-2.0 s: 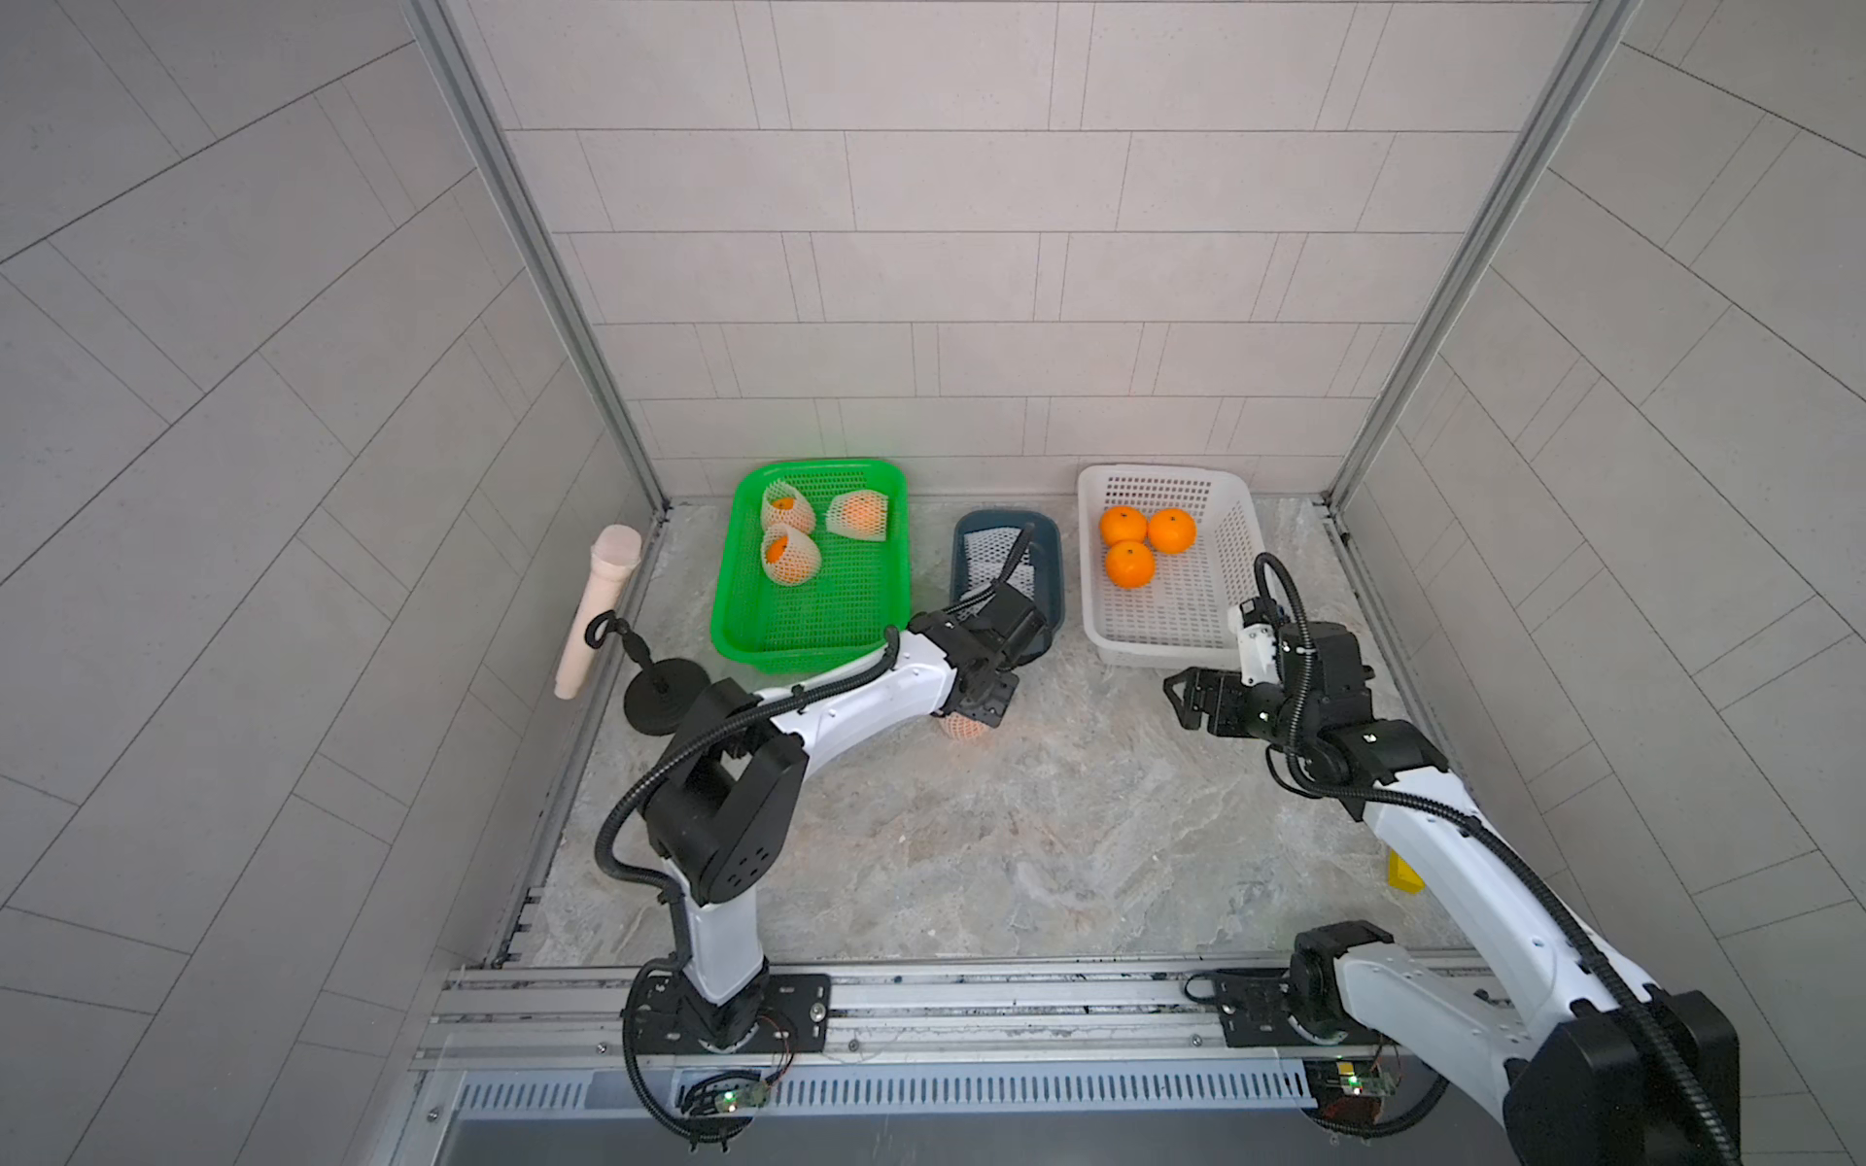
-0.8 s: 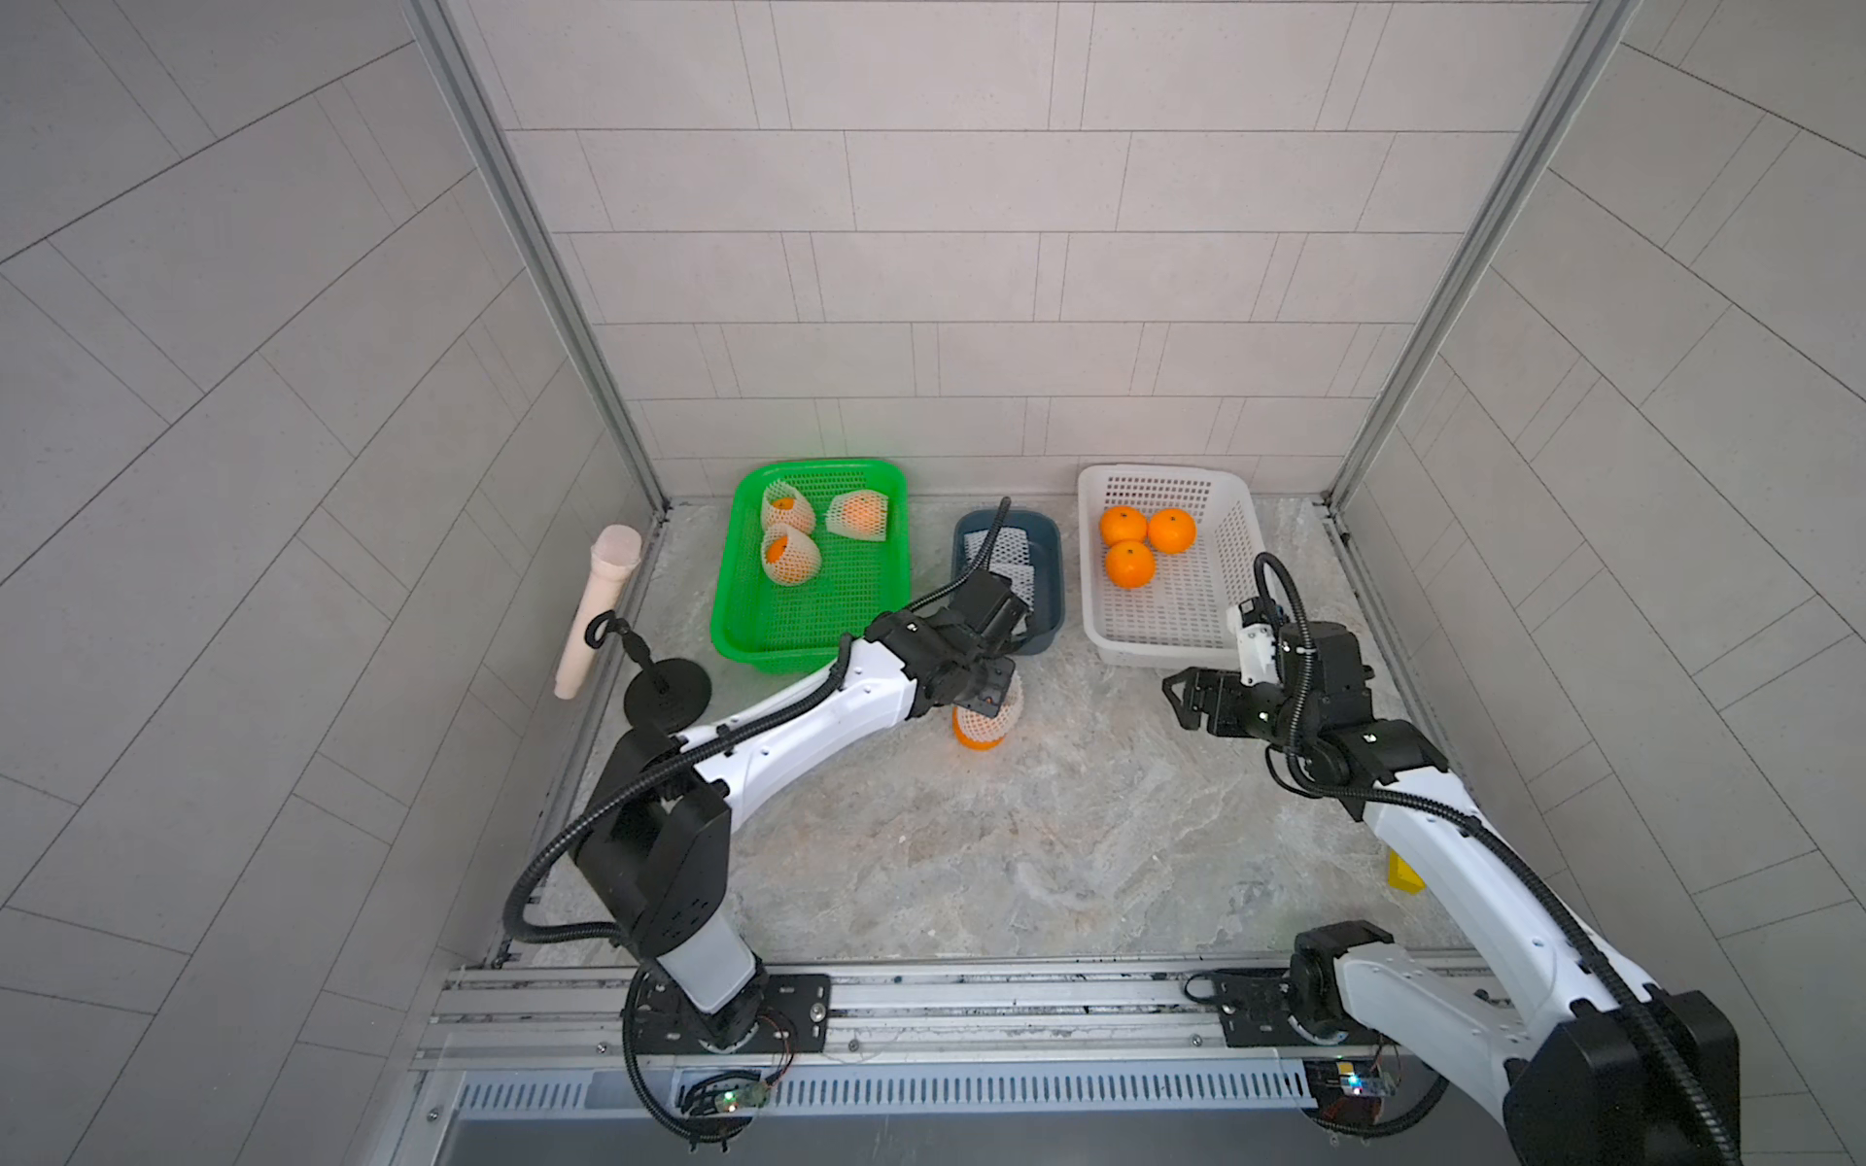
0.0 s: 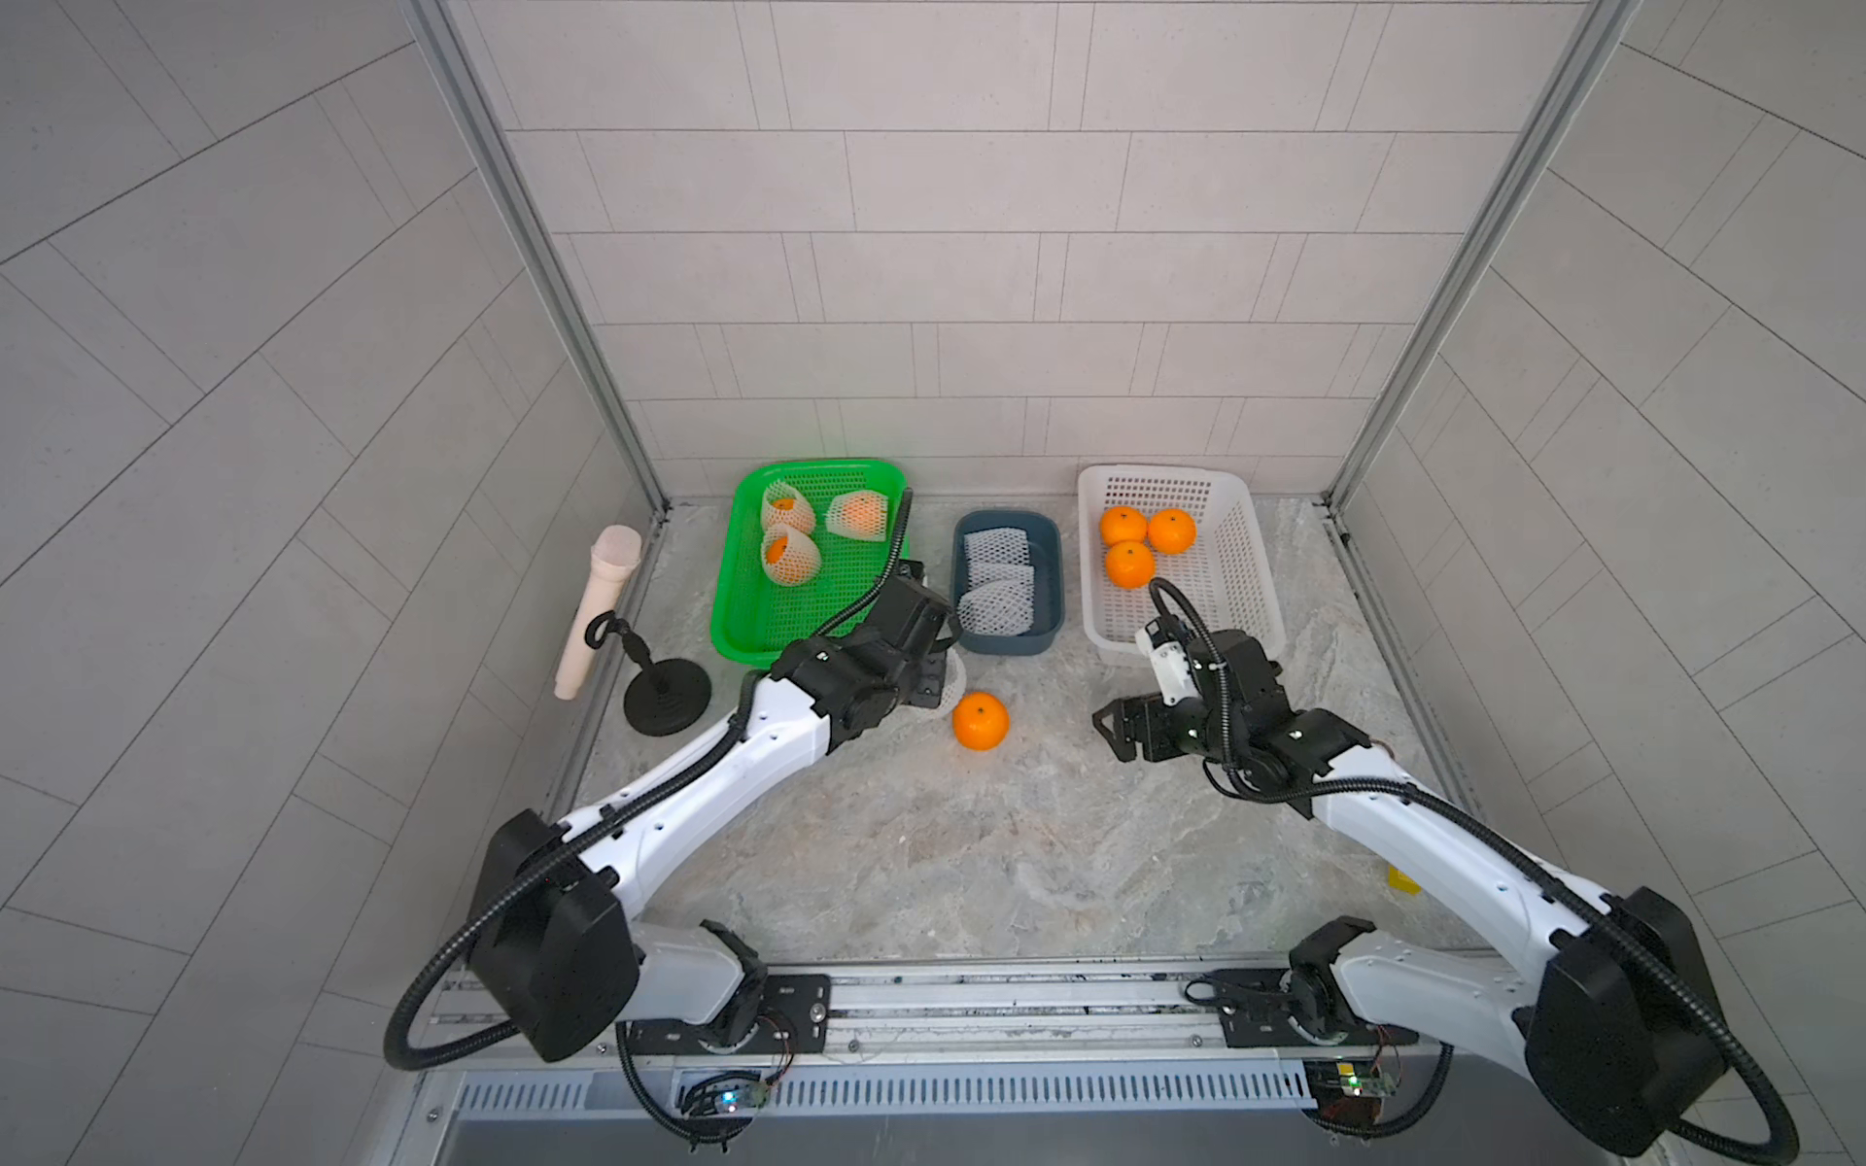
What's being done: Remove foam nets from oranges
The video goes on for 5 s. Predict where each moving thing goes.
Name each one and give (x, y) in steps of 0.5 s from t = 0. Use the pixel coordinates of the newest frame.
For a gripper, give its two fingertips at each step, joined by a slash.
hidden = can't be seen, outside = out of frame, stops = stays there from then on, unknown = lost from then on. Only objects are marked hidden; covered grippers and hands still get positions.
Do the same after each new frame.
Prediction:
orange: (980, 720) (980, 720) (980, 720) (980, 720) (980, 720) (980, 720) (980, 720) (980, 720) (983, 706) (1015, 653) (1090, 566)
white foam net: (933, 682) (889, 691) (875, 694) stops
left gripper: (924, 688)/(933, 691) (889, 705)/(898, 708) (878, 711)/(886, 714) (872, 716)/(881, 719) (866, 720)/(875, 723) stops
right gripper: (1093, 717)/(1123, 758) (1029, 720)/(1053, 761) (971, 720)/(991, 767) (959, 720)/(983, 765) (948, 720)/(974, 764) (945, 717)/(971, 761) (945, 720)/(968, 758) (945, 720)/(968, 756) (952, 708)/(975, 744) (990, 654)/(1009, 692) (1064, 569)/(1079, 607)

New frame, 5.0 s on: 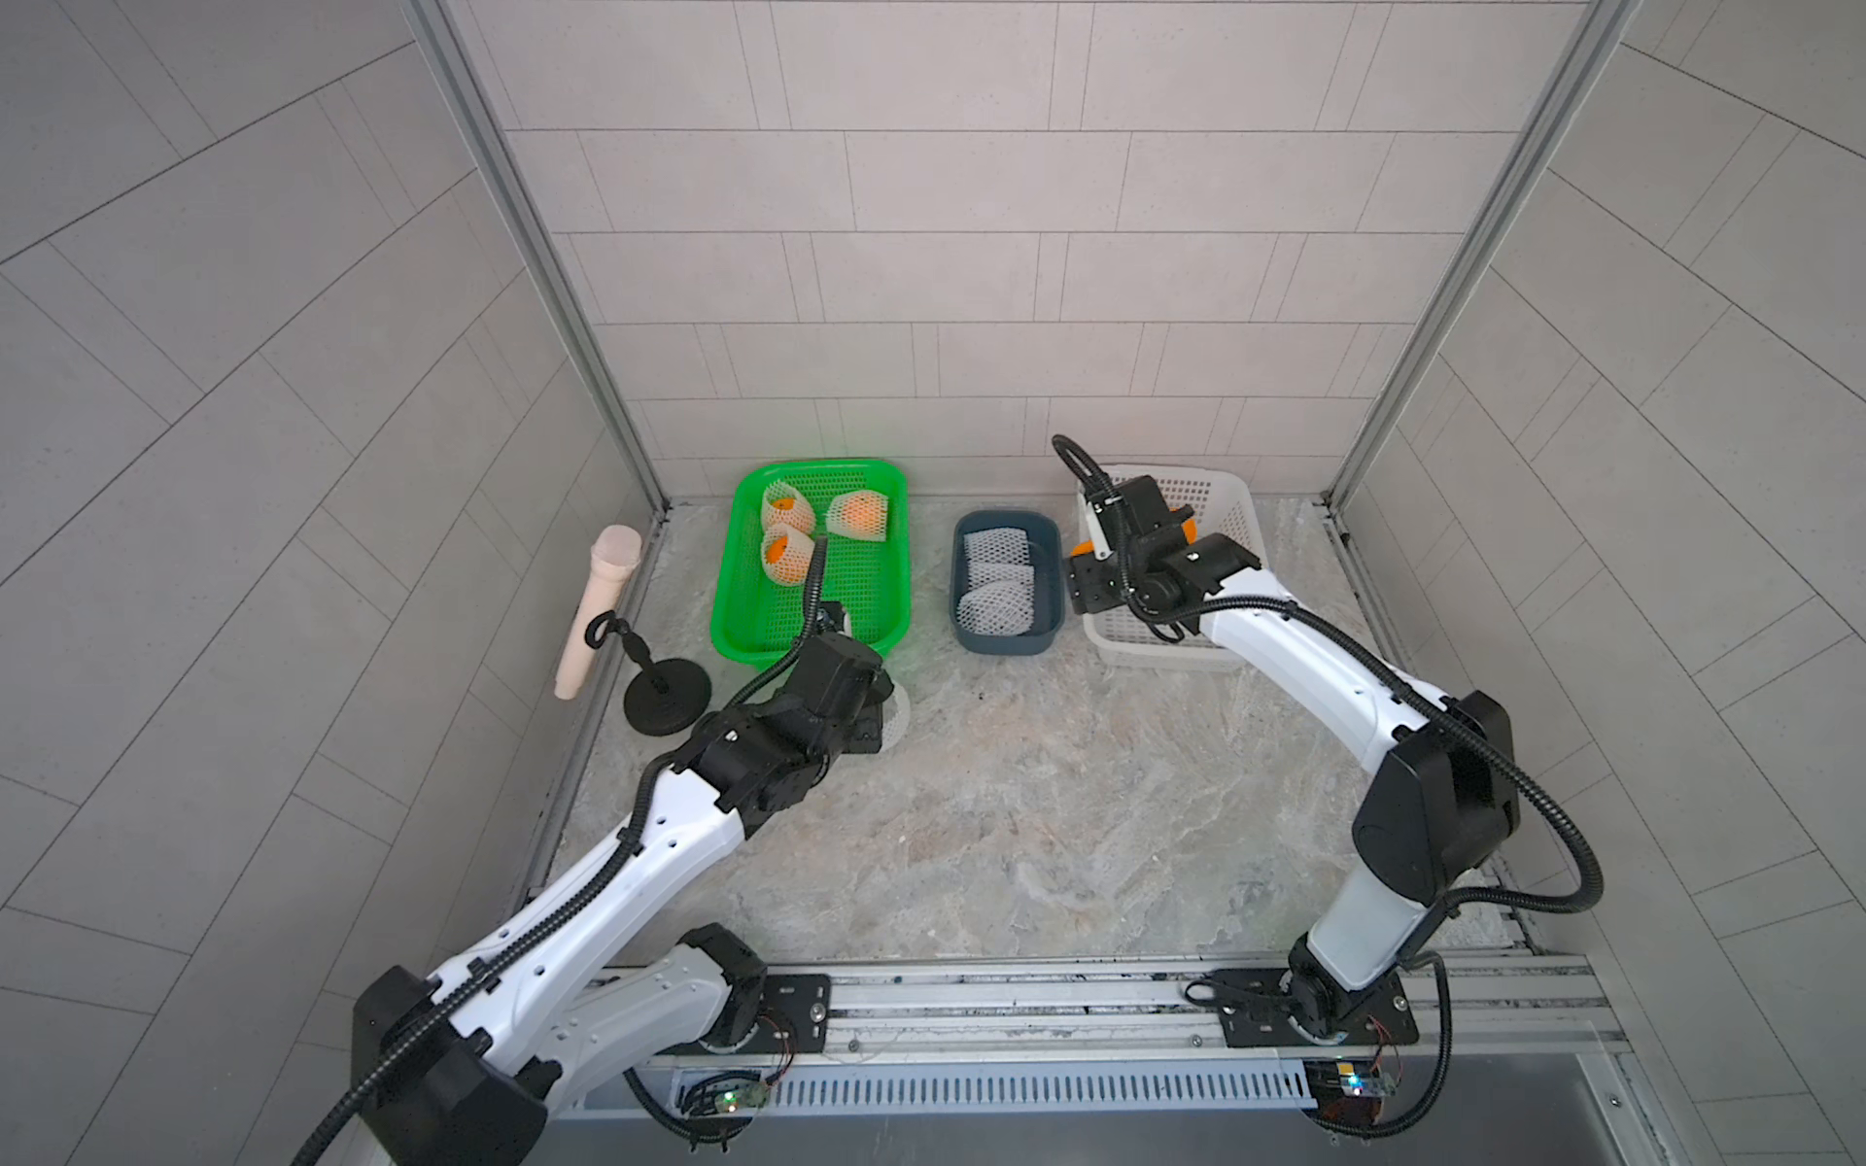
orange: (1096, 560) (1154, 552) (1181, 557) stops
white foam net: (878, 708) (886, 714) (891, 719) (892, 720) (893, 720) (895, 720) (895, 720) (890, 707) (904, 673) (947, 614) (979, 589)
left gripper: (863, 729)/(872, 732) (869, 731)/(878, 734) (873, 733)/(882, 736) (875, 735)/(883, 737) (876, 734)/(884, 737) (877, 732)/(886, 735) (878, 729)/(886, 732) (875, 719)/(884, 722) (892, 684)/(901, 687) (941, 618)/(949, 621) (981, 576)/(990, 579)
right gripper: (1070, 563)/(1085, 600) (1134, 537)/(1138, 575) (1162, 533)/(1163, 570) (1162, 544)/(1165, 579) (1162, 544)/(1165, 581) (1158, 542)/(1161, 583) (1165, 530)/(1165, 570) (1169, 540)/(1169, 584) (1162, 560)/(1162, 604) (1178, 633)/(1178, 680) (1187, 658)/(1189, 705)

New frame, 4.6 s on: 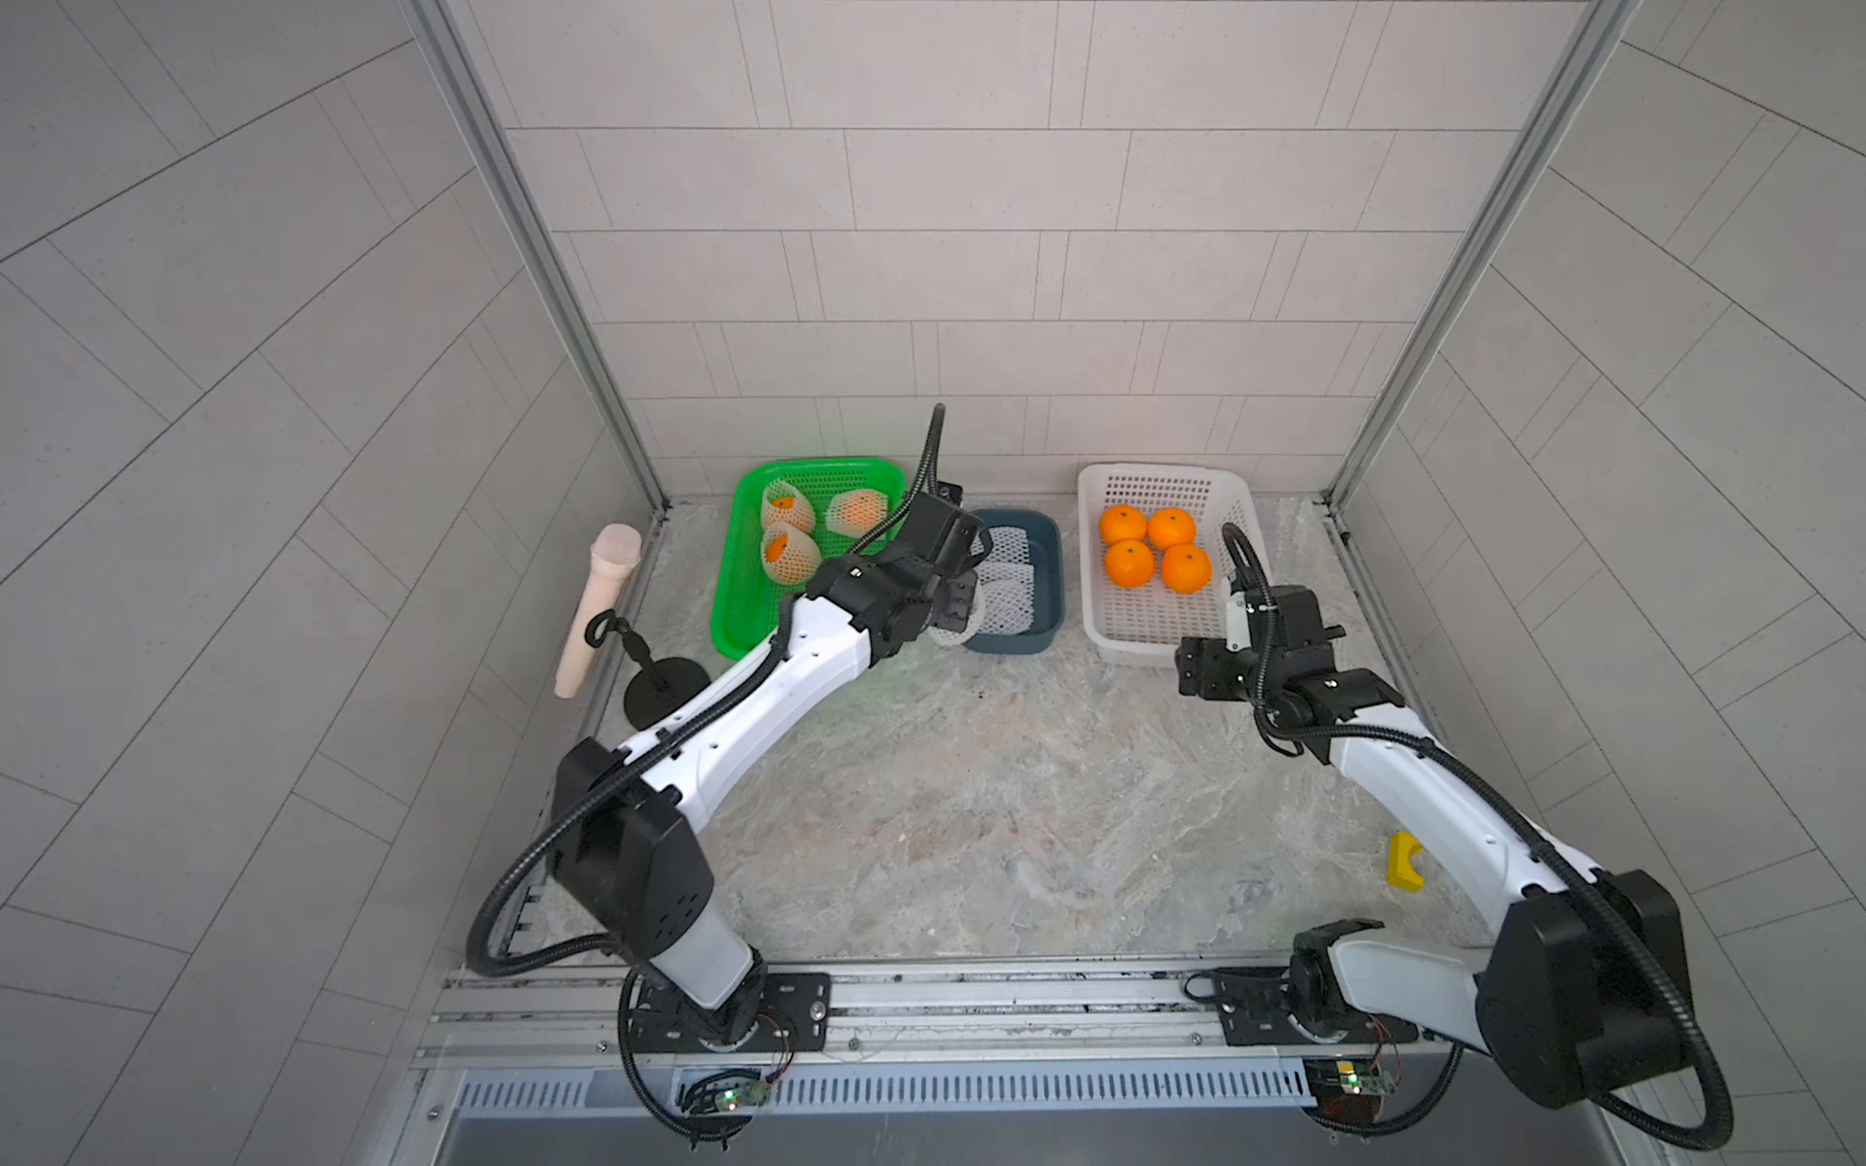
white foam net: (953, 606) (983, 586) (1000, 577) stops
left gripper: (948, 609)/(956, 612) (986, 571)/(995, 574) (1008, 555)/(1017, 558) (1006, 571)/(1015, 574) (1000, 567)/(1029, 574) (997, 564)/(1037, 573) (993, 563)/(1035, 571) (991, 560)/(1034, 568) (1011, 564)/(1025, 570) (1006, 595)/(1018, 598) (1006, 601)/(1018, 604)

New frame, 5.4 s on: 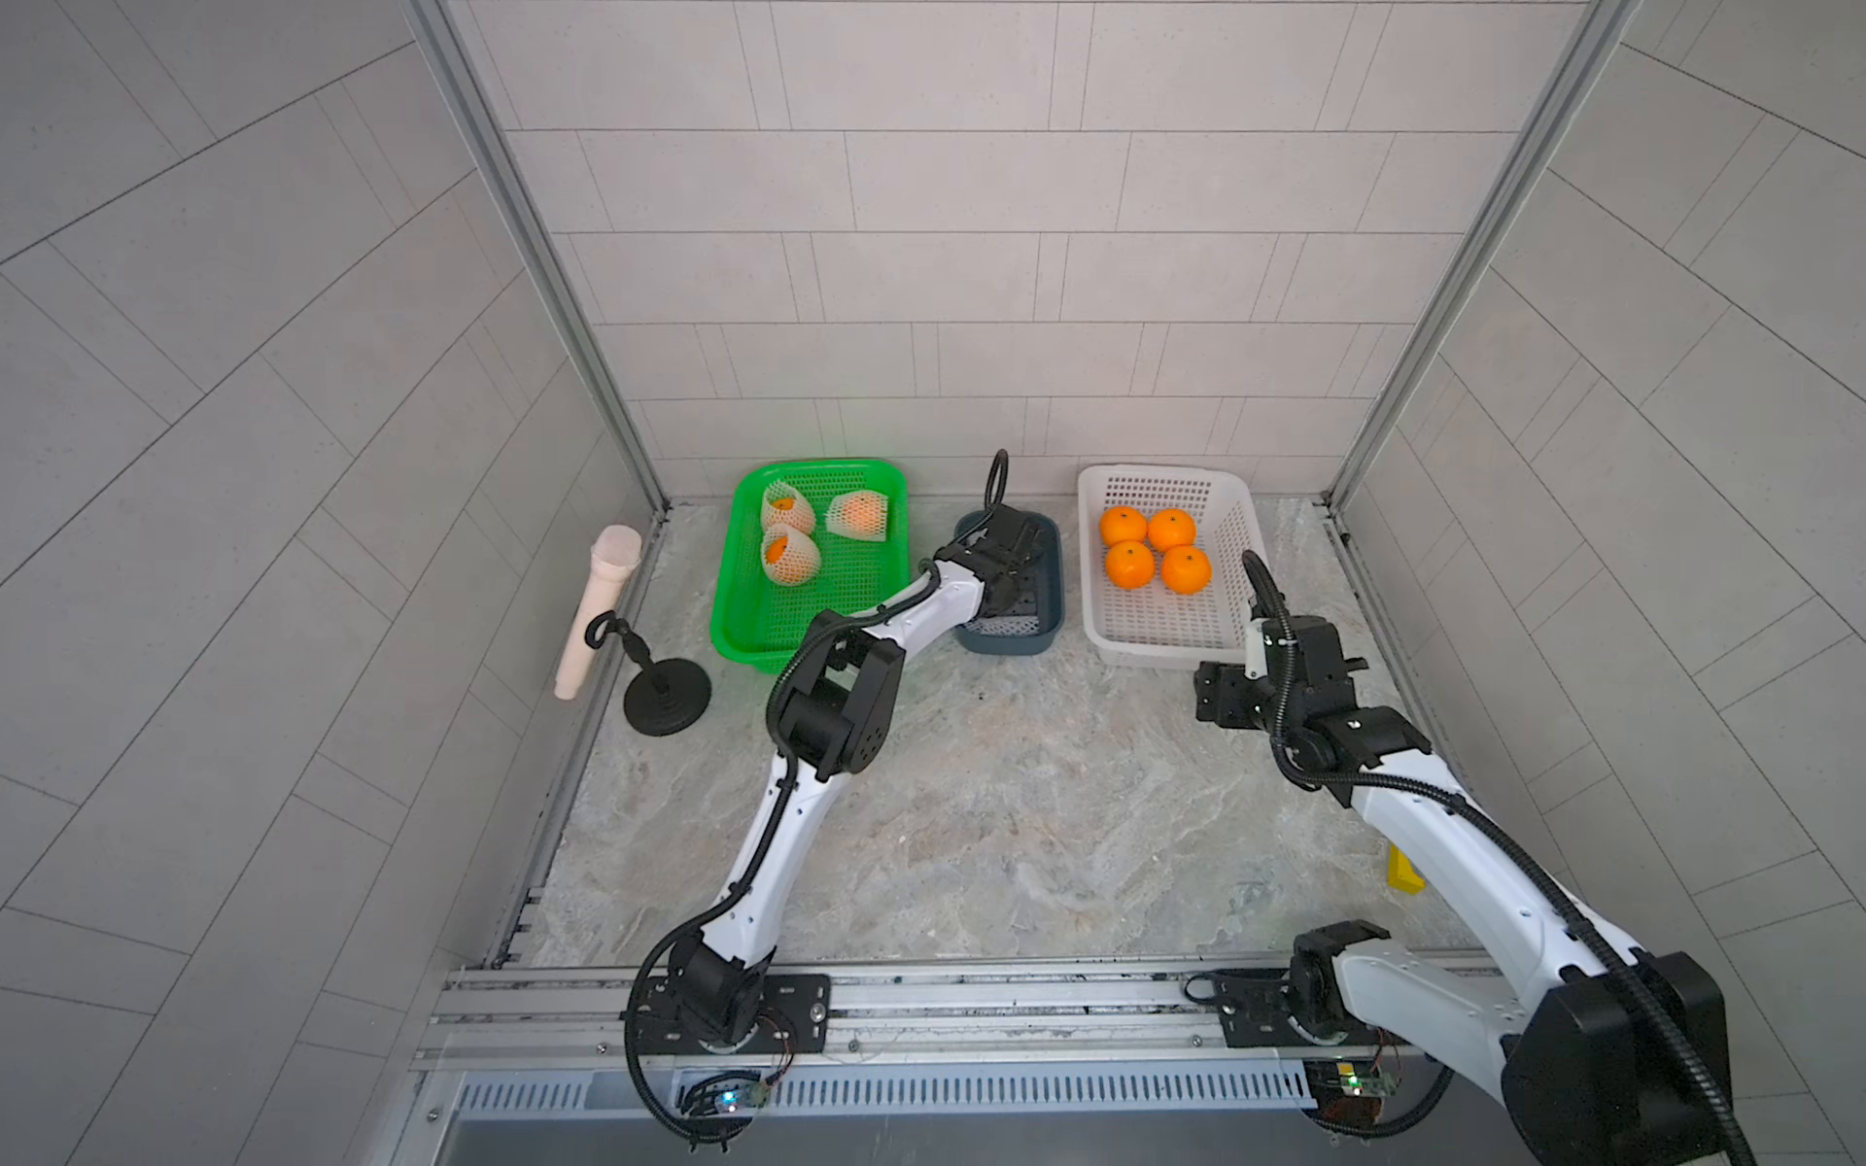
left gripper: (1006, 606)/(1018, 609) (1009, 603)/(1021, 606) (1002, 588)/(1014, 591) (996, 569)/(1008, 572) (959, 555)/(971, 558) (872, 554)/(889, 554) (816, 560)/(850, 558) (786, 575)/(834, 568) stops

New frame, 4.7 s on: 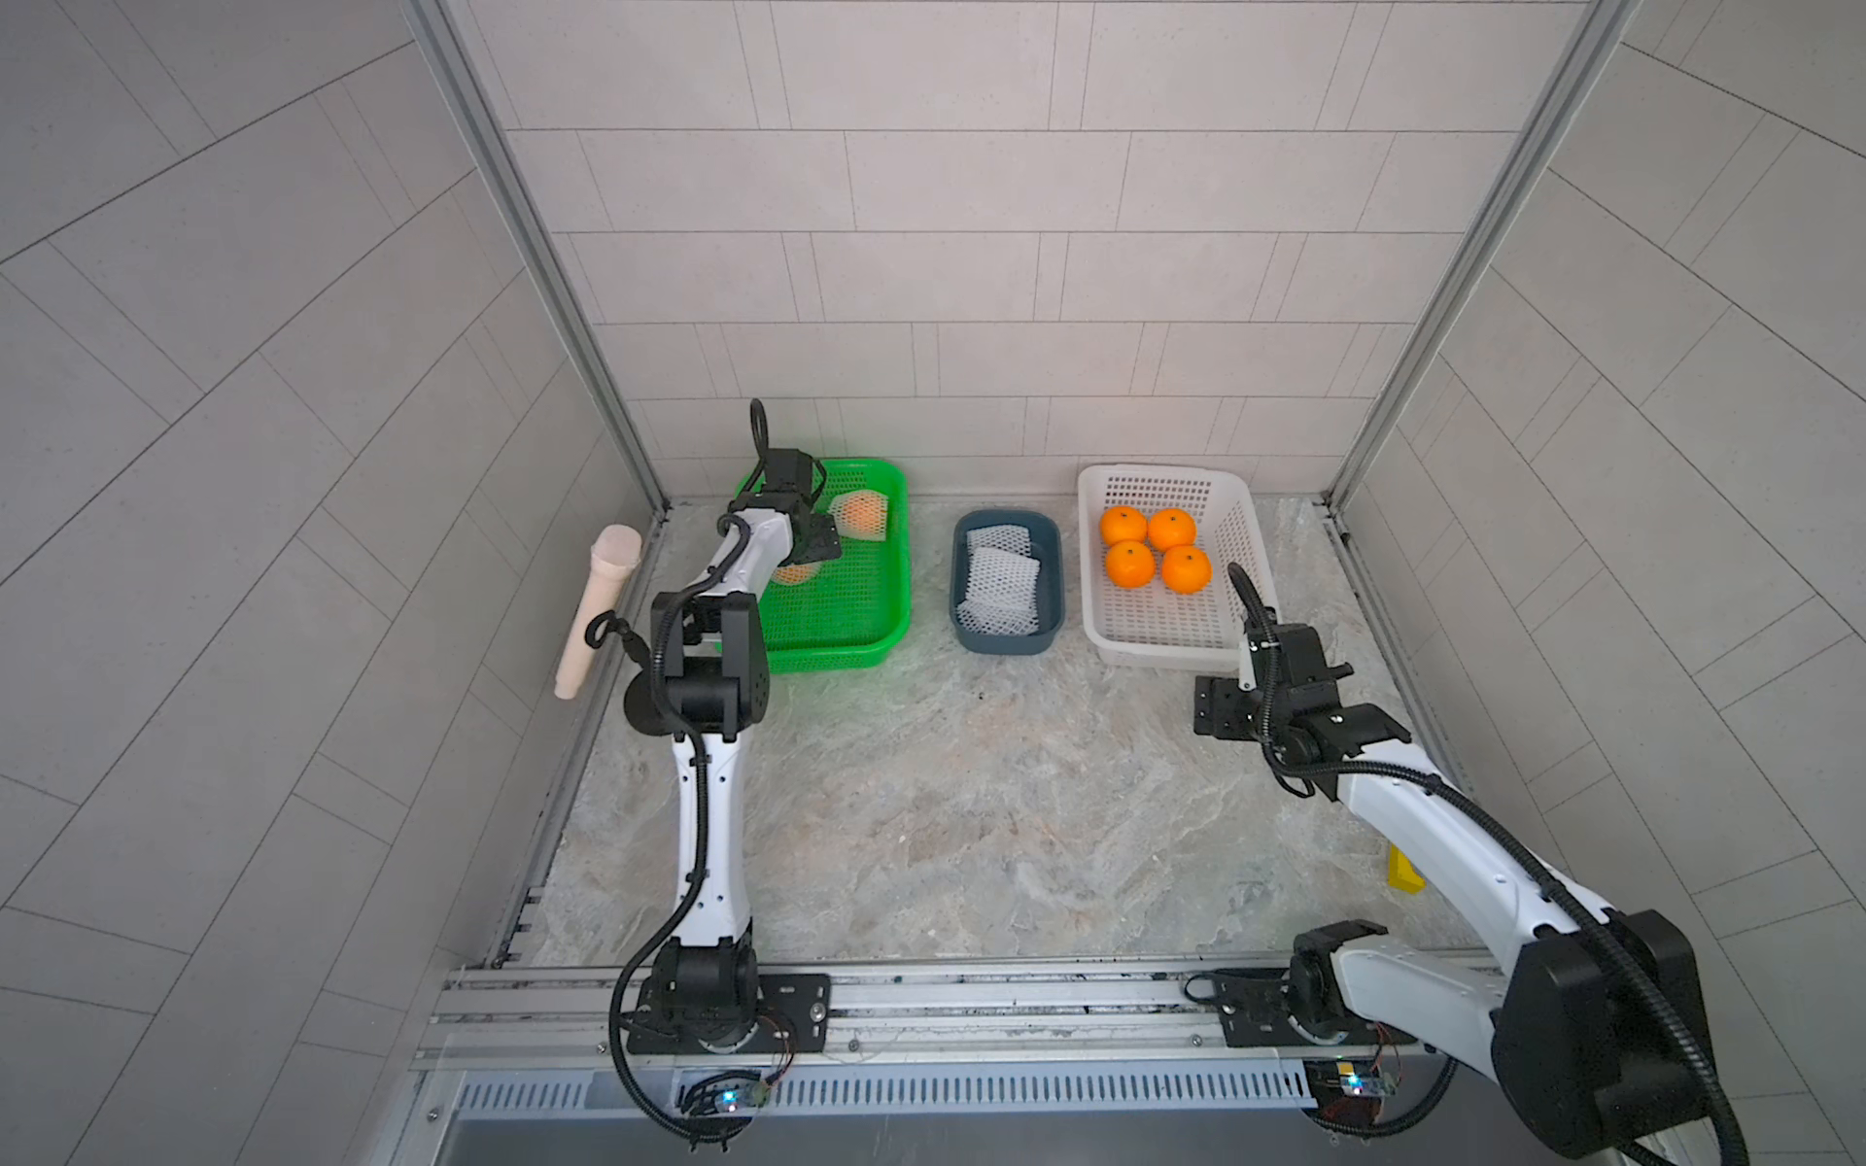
orange in white foam net: (790, 557) (790, 560) (790, 560) (788, 548) (797, 536) hidden hidden hidden (1008, 706) stops
left gripper: (773, 560)/(828, 554) (778, 571)/(825, 563) (776, 569)/(821, 563) (771, 557)/(815, 551) (781, 545)/(825, 541) (873, 605)/(917, 609) (952, 695)/(996, 702) (981, 713)/(1025, 723) stops

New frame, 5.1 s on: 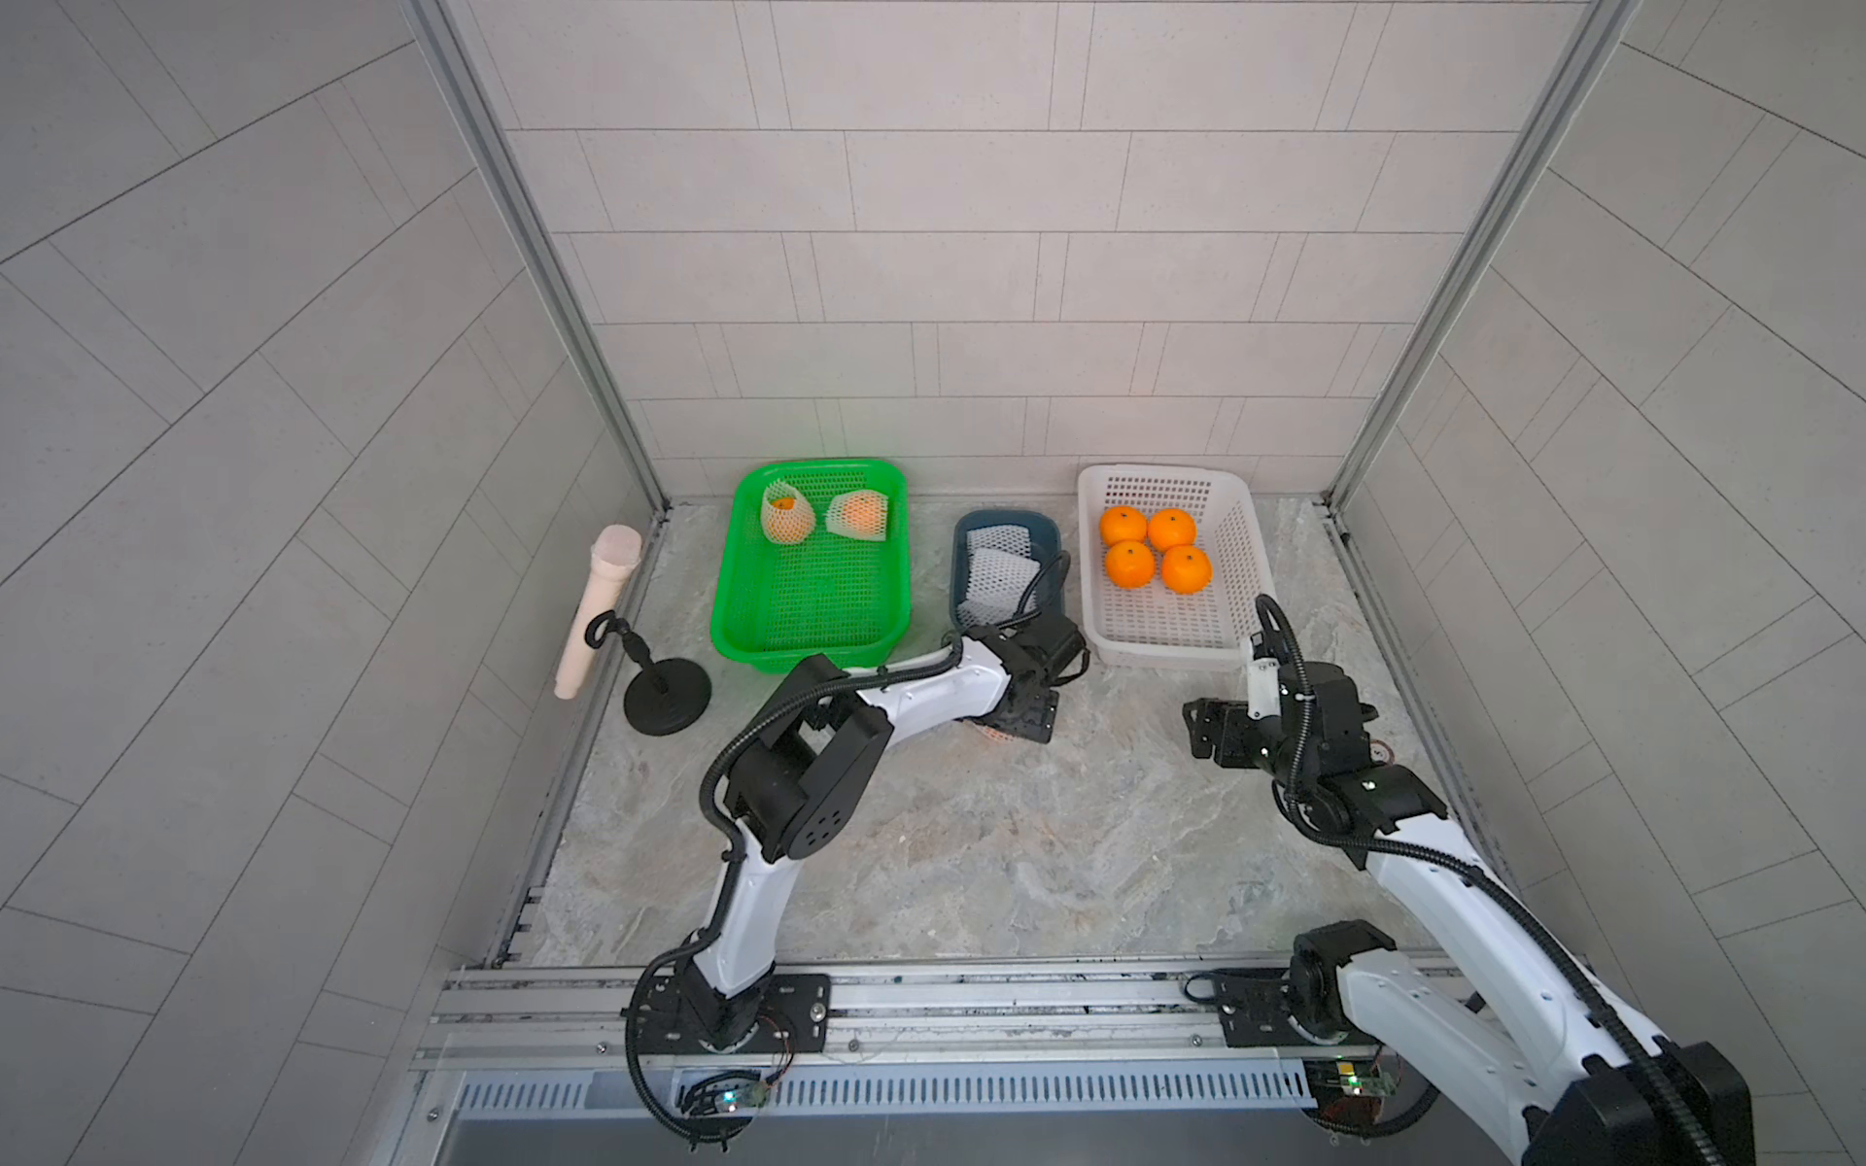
left gripper: (994, 717)/(1038, 729) (991, 717)/(1043, 731) (991, 717)/(1044, 732) (989, 717)/(1041, 734) (1000, 710)/(1052, 728) (997, 698)/(1049, 713) (987, 689)/(1040, 701) (979, 713)/(1031, 724) (975, 703)/(1025, 711) (983, 703)/(1018, 710) (994, 703)/(1009, 705)

